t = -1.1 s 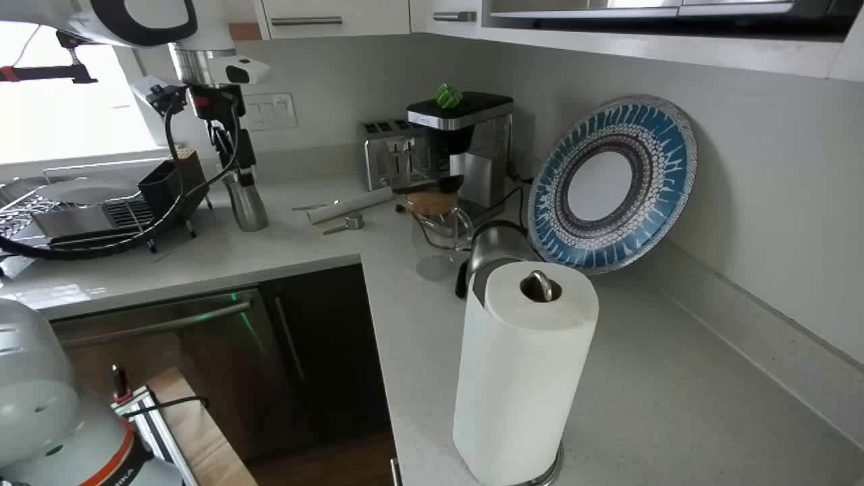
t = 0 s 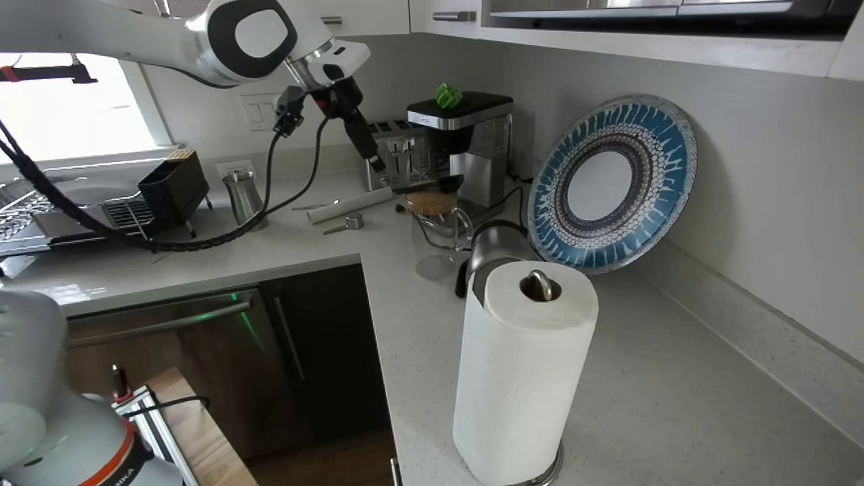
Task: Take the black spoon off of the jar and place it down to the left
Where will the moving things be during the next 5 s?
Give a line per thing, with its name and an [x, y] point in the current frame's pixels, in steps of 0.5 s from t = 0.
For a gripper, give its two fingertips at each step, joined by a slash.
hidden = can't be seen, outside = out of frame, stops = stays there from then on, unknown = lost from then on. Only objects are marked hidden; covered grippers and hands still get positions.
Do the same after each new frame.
black spoon: [436, 185] [436, 185] [436, 185] [436, 185] [436, 185] [436, 183] [436, 181] [392, 173] [342, 163] [338, 171] [335, 207]
gripper: [382, 170]/[375, 152] [393, 181]/[392, 161] [408, 189]/[405, 165] [425, 193]/[422, 173] [434, 189]/[431, 175] [435, 191]/[432, 182] [434, 190]/[432, 186] [409, 165]/[407, 161] [340, 170]/[337, 165] [335, 179]/[332, 174] [335, 213]/[332, 209]

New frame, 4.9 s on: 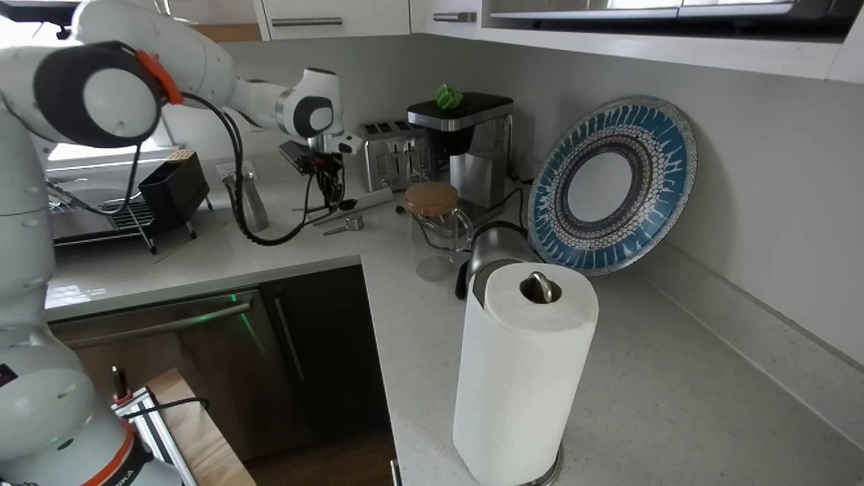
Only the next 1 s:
gripper: [333, 210]/[330, 207] [346, 215]/[342, 211] [339, 187]/[324, 177]

